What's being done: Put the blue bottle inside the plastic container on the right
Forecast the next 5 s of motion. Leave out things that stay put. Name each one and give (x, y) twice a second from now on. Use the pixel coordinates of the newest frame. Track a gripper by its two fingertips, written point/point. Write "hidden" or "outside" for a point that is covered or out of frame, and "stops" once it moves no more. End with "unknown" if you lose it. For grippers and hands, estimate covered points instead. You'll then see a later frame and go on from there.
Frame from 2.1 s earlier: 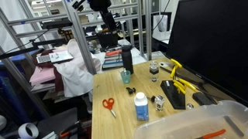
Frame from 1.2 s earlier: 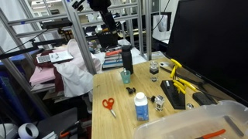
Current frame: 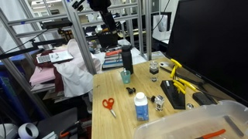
black robot gripper: (115, 33)/(110, 30) (115, 33)/(110, 30) (115, 33)/(110, 30) (116, 42)/(111, 39) (118, 51)/(112, 47) (118, 59)/(113, 53) (111, 83)/(107, 77) (110, 86)/(106, 81) (111, 86)/(107, 81) (118, 91)/(113, 86) (124, 99)/(119, 94)

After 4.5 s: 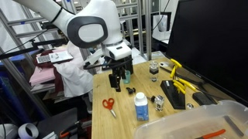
blue bottle with white cap: (141, 107) (141, 107) (141, 107) (141, 107) (141, 107) (141, 105) (140, 104) (152, 102) (173, 100) (193, 98) (213, 111)
black robot gripper: (119, 92)/(114, 86) (125, 99)/(120, 94) (131, 105)/(127, 100) (137, 107)/(134, 102) (139, 110)/(136, 105) (138, 109)/(136, 103) (138, 107)/(136, 102) (148, 106)/(148, 99) (165, 104)/(168, 97) (181, 103)/(187, 94) (201, 114)/(205, 103)

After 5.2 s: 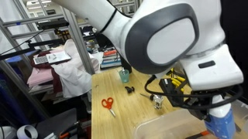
blue bottle with white cap: (220, 120) hidden hidden hidden hidden hidden hidden hidden hidden (235, 133) (234, 132)
black robot gripper: (209, 121)/(213, 111) outside outside outside outside outside outside outside (222, 129)/(215, 118) (163, 78)/(157, 69) (111, 53)/(102, 49)

